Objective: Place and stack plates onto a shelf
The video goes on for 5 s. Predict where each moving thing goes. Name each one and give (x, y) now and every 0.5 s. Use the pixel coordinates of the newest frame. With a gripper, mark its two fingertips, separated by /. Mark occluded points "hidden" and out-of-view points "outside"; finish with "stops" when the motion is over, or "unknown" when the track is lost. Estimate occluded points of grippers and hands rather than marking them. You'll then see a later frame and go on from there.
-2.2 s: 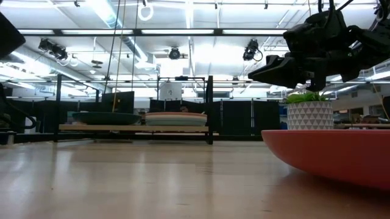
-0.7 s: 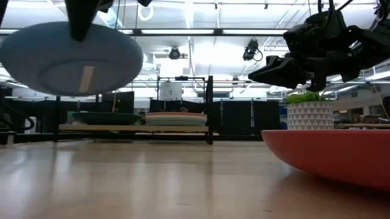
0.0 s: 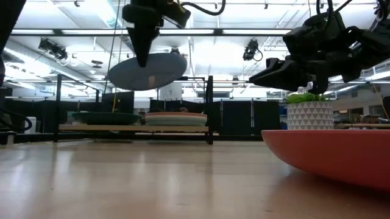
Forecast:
blue plate: (147, 72) (121, 84) (111, 99) (110, 108) (108, 113) stops
robot's left gripper: (141, 67)/(141, 67) (113, 83)/(113, 83) (109, 100)/(109, 100) (110, 109)/(110, 109) (107, 98)/(108, 102) (183, 68)/(187, 68) (204, 96)/(210, 94) (230, 111)/(232, 113) (226, 118)/(219, 120) (184, 134)/(177, 136) (159, 79)/(156, 79)
robot's right gripper: (254, 82)/(250, 81) (255, 83)/(250, 82) (255, 84)/(250, 82) (255, 84)/(251, 83) (255, 84)/(251, 83) (255, 84)/(251, 83) (255, 85)/(251, 84) (258, 92)/(254, 92) (254, 109)/(254, 108) (268, 95)/(267, 94) (303, 110)/(299, 110)

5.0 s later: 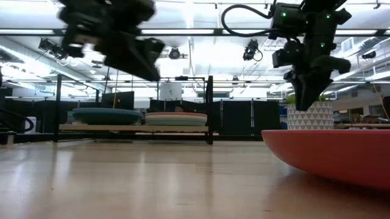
magenta plate: hidden hidden hidden hidden hidden (286, 85) (279, 67) (277, 64) (275, 64) (271, 73) (272, 71)
robot's left gripper: (159, 79)/(156, 79) (128, 60)/(126, 60) (122, 52)/(120, 52) (120, 55)/(118, 55) (131, 46)/(129, 46) (151, 57)/(144, 71) (187, 42)/(183, 62) (214, 46)/(209, 66) (235, 53)/(229, 73) (233, 67)/(230, 77) (233, 68)/(230, 77)
robot's right gripper: (303, 110)/(299, 110) (307, 125)/(302, 125) (309, 135)/(301, 134) (317, 140)/(312, 139) (303, 130)/(303, 130) (276, 96)/(276, 96) (275, 88)/(275, 88) (275, 87)/(275, 88) (273, 88)/(273, 88) (271, 88)/(271, 88) (268, 84)/(267, 90)

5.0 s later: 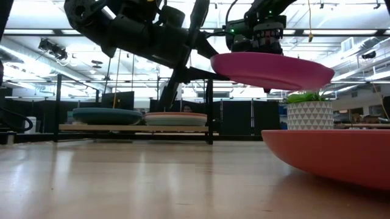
magenta plate: (272, 71) (269, 71) (237, 65) (205, 59) (152, 71) (121, 80) (115, 92) (109, 101) (103, 105) (101, 105) (100, 108)
robot's left gripper: (233, 68)/(230, 77) (232, 68)/(229, 77) (224, 49)/(221, 58) (179, 54)/(175, 61) (127, 67)/(124, 73) (111, 74)/(109, 80) (99, 88)/(97, 93) (99, 101)/(97, 107) (107, 97)/(102, 109) (117, 88)/(112, 97) (119, 93)/(115, 94)
robot's right gripper: (268, 84)/(267, 90) (263, 61)/(263, 75) (273, 42)/(272, 53) (268, 23)/(270, 31) (260, 25)/(262, 33) stops

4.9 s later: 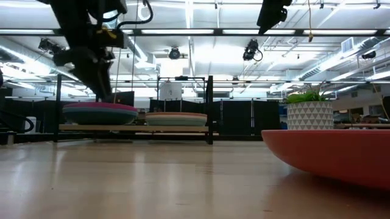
robot's left gripper: (110, 94)/(105, 98) (153, 50)/(147, 47) (136, 67)/(131, 65) (141, 72)/(137, 72) (148, 54)/(145, 54) (149, 52)/(146, 52) (148, 56)/(144, 57) (147, 56)/(144, 57) (148, 52)/(144, 52) (167, 49)/(163, 51) (189, 53)/(178, 74)
robot's right gripper: (258, 26)/(259, 34) (259, 26)/(259, 34) (267, 52)/(261, 63) (336, 99)/(323, 107) outside outside outside outside outside outside (316, 78)/(316, 78)

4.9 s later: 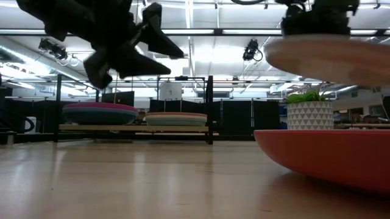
pale peach plate: (339, 61) (300, 69) (275, 60) (270, 58) (263, 48) (236, 51) (181, 63) (180, 78) (179, 93) (178, 106) (178, 108)
robot's left gripper: (183, 55)/(172, 70) (215, 46)/(206, 75) (237, 46)/(229, 74) (234, 56)/(231, 65) (232, 60)/(230, 65) (215, 48)/(213, 54) (163, 70)/(162, 73) (162, 89)/(161, 92) (170, 108)/(169, 111) (174, 91)/(171, 100) (185, 81)/(175, 84)
robot's right gripper: (327, 78)/(327, 78) (298, 91)/(298, 91) (278, 86)/(278, 86) (271, 82)/(271, 84) (272, 58)/(273, 66) (279, 37)/(280, 45) (271, 32)/(271, 40) (269, 32)/(269, 40) (268, 30)/(269, 39) (269, 30)/(269, 39) (269, 38)/(270, 46)

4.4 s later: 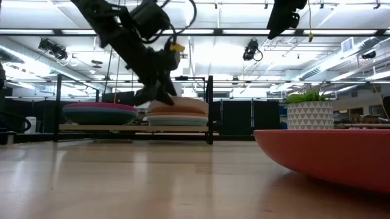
red plate: (337, 158) (337, 158) (337, 158) (317, 145) (268, 111) (219, 78) (148, 71) (106, 89) (104, 98) (101, 103) (101, 104)
robot's left gripper: (176, 96)/(173, 104) (184, 75)/(176, 77) (206, 85)/(191, 94) (251, 107)/(230, 123) (299, 134)/(272, 161) (257, 90)/(255, 91) (121, 73)/(120, 73) (93, 90)/(93, 91) (104, 100)/(104, 100) (116, 86)/(115, 89) (120, 43)/(117, 40)
robot's right gripper: (268, 30)/(269, 39) (267, 33)/(268, 42) (266, 48)/(267, 56) (274, 63)/(276, 71) (294, 55)/(291, 65) (299, 55)/(295, 65) (297, 57)/(293, 65) (299, 56)/(294, 64) (295, 54)/(289, 63) (294, 54)/(288, 62) (314, 70)/(308, 75)

